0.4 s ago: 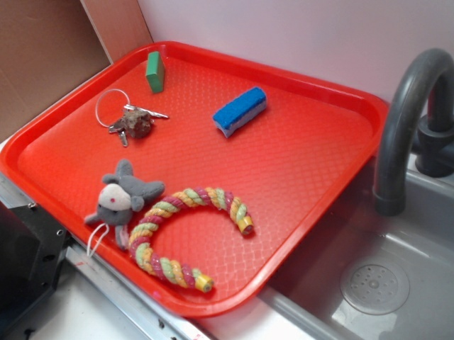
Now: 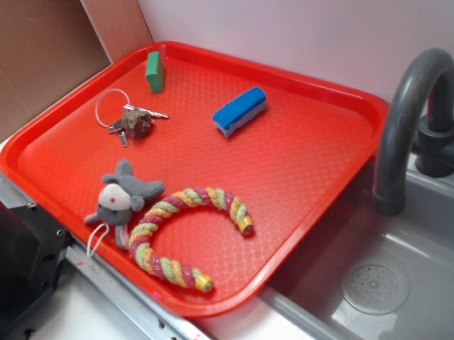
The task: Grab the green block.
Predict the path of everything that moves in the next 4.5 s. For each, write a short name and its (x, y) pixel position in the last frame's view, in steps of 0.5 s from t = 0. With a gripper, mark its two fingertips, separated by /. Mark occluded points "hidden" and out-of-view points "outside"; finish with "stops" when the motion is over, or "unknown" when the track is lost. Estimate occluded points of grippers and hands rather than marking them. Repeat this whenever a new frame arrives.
green block: (155, 72) (155, 72) (155, 72) (155, 72) (155, 72) (155, 72) (155, 72) (149, 70) (137, 61) (115, 23)
robot's right gripper: outside outside (23, 6)/outside (67, 25)/(117, 12) (99, 49)/(144, 34) (123, 73)/(164, 56) (136, 89)/(175, 74) (143, 89)/(170, 79) (137, 84)/(158, 78) (115, 29)/(141, 24)

